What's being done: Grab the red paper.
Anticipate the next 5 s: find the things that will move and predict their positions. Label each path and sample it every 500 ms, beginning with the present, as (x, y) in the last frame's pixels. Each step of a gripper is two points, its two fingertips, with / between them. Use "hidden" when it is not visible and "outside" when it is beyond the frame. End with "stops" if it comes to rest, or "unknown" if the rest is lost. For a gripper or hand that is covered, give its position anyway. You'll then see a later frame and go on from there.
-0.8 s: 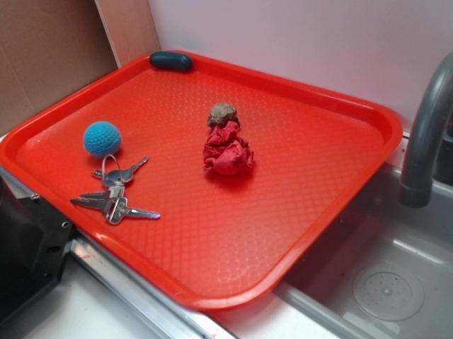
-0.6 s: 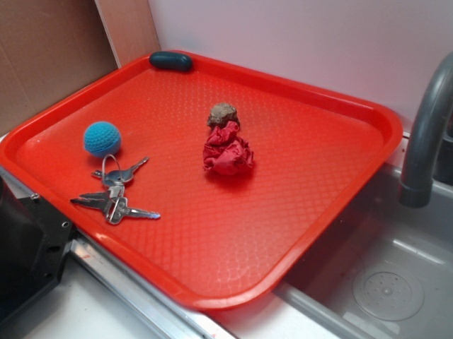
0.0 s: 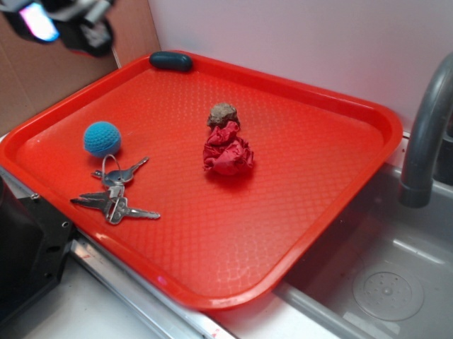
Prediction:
crumpled red paper: (228, 150) (229, 151) (232, 153) (217, 151) (190, 147) (168, 151) (163, 203) (151, 225) stops
robot's right gripper: (62, 50)/(103, 59) (175, 114)/(217, 125) (224, 152)/(264, 171) (238, 160)/(270, 177) (199, 144)/(224, 160) (142, 86)/(156, 95) (79, 11)/(93, 14) (132, 74)/(146, 97) (143, 153)/(142, 191) (140, 182)/(126, 233) (166, 213)/(150, 268)

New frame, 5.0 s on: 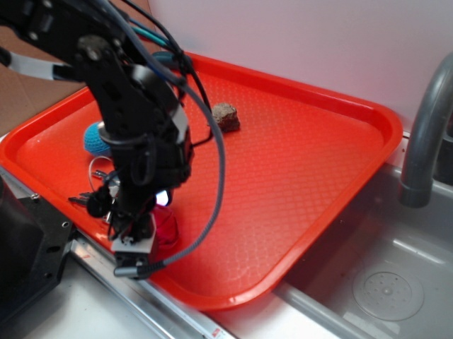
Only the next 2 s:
crumpled red paper: (151, 228) (155, 227) (151, 211) (148, 172) (118, 93)
robot's right gripper: (166, 213)/(150, 268) (164, 222)/(154, 265) (154, 211)/(151, 240) (143, 173)/(145, 187) (120, 110)/(126, 119)

